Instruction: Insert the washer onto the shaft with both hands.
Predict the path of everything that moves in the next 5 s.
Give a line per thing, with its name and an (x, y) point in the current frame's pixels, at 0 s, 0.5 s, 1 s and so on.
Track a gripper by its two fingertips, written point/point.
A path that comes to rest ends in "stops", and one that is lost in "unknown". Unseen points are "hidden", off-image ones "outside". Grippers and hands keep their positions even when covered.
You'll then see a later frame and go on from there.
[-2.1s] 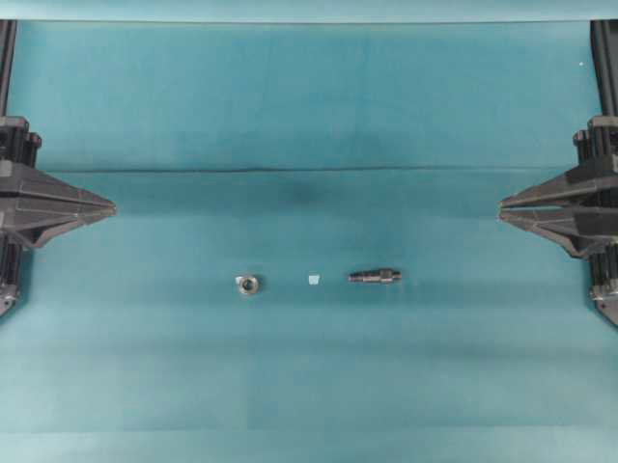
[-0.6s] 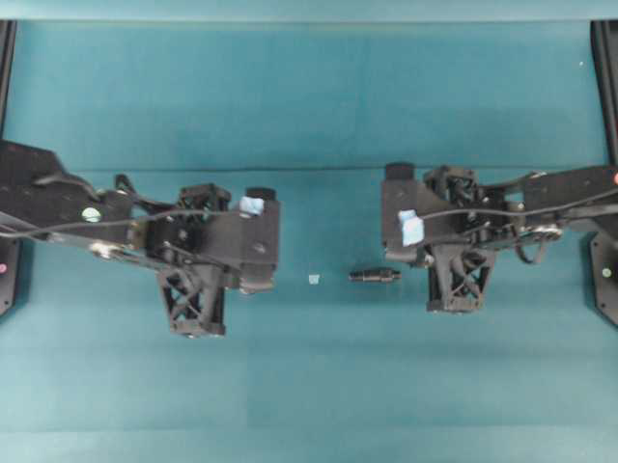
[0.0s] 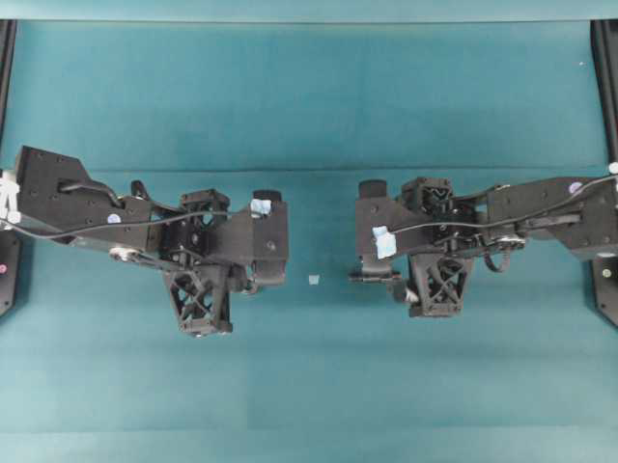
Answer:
robot's left gripper: (252, 275)/(252, 283) (257, 257)/(259, 310) (255, 263)/(257, 314) (255, 262)/(257, 312) (255, 261)/(257, 311) (254, 257)/(257, 307) (254, 257)/(257, 305) (255, 267)/(257, 294) (255, 275)/(256, 297) stops
robot's right gripper: (389, 280)/(387, 245) (387, 297)/(384, 236) (386, 302)/(381, 244) (384, 306)/(379, 248) (383, 302)/(379, 246) (383, 298)/(380, 243) (387, 295)/(385, 244) (386, 283)/(385, 255) (386, 276)/(386, 262) (387, 271)/(387, 265) (385, 272)/(385, 267)

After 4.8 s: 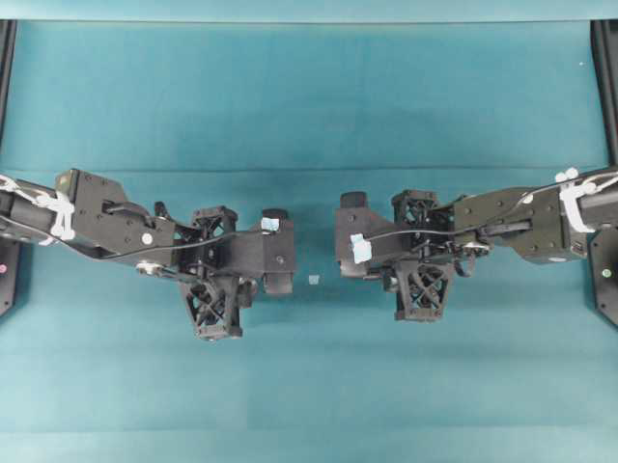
silver washer: (247, 286) (247, 287) (248, 287) (248, 287) (248, 286) (257, 284) (263, 281) (273, 276) (289, 276) (310, 279) (319, 283)
dark metal shaft: (375, 273) (375, 273) (375, 274) (375, 274) (376, 275) (372, 271) (376, 269) (378, 274) (373, 284) (366, 291) (360, 291)
robot's left gripper: (256, 276)/(256, 298) (256, 276)/(257, 298) (256, 276)/(257, 298) (259, 276)/(260, 298) (258, 276)/(259, 298) (262, 272)/(262, 295) (269, 261)/(269, 286) (276, 262)/(276, 287) (289, 261)/(289, 286) (313, 264)/(313, 288) (322, 264)/(323, 289)
robot's right gripper: (387, 271)/(387, 266) (384, 273)/(383, 267) (382, 274)/(382, 268) (387, 275)/(387, 270) (385, 278)/(385, 273) (379, 274)/(380, 268) (387, 271)/(387, 265) (389, 282)/(389, 276) (386, 288)/(386, 282) (377, 295)/(377, 289) (368, 295)/(367, 289)

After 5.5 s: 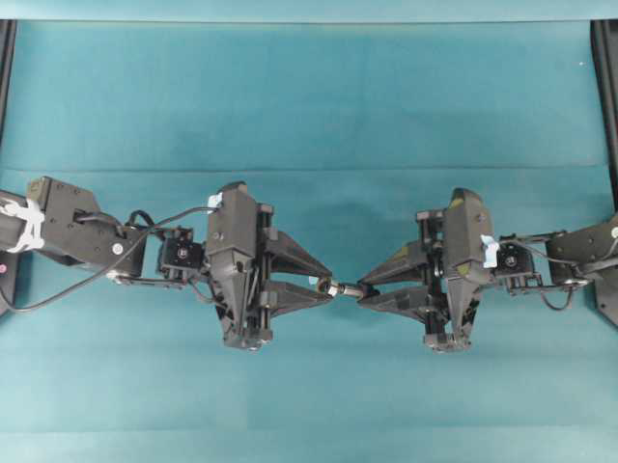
silver washer: (328, 287) (332, 288) (335, 288) (337, 288) (340, 287) (342, 287) (344, 288) (346, 290) stops
dark metal shaft: (354, 290) (352, 290) (349, 290) (344, 288) (342, 287) (342, 287) (343, 288) stops
robot's left gripper: (330, 274)/(330, 299) (335, 275)/(335, 300) (340, 276)/(340, 301) (341, 277)/(341, 302) (342, 276)/(343, 301) (347, 275)/(348, 300) (347, 274)/(348, 298) (354, 255)/(357, 312) (349, 246)/(352, 306) (270, 244)/(271, 303) (227, 237)/(226, 297)
robot's right gripper: (365, 294)/(365, 288) (362, 293)/(362, 288) (361, 293)/(361, 287) (361, 293)/(360, 288) (353, 290)/(352, 284) (352, 290)/(352, 284) (355, 292)/(355, 286) stops

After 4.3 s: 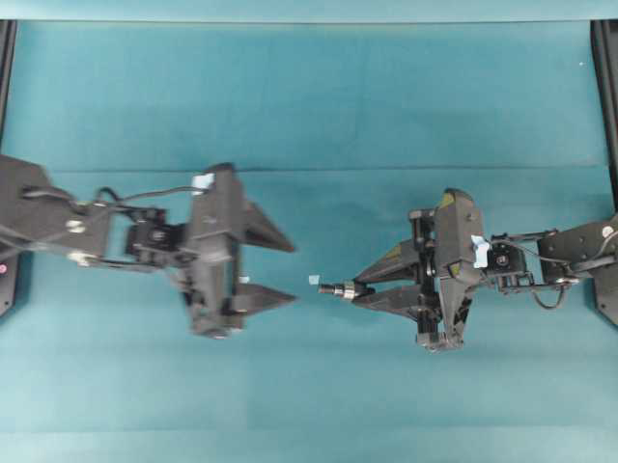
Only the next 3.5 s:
robot's left gripper: (300, 245)/(302, 304) (234, 239)/(233, 299) (224, 238)/(223, 298) stops

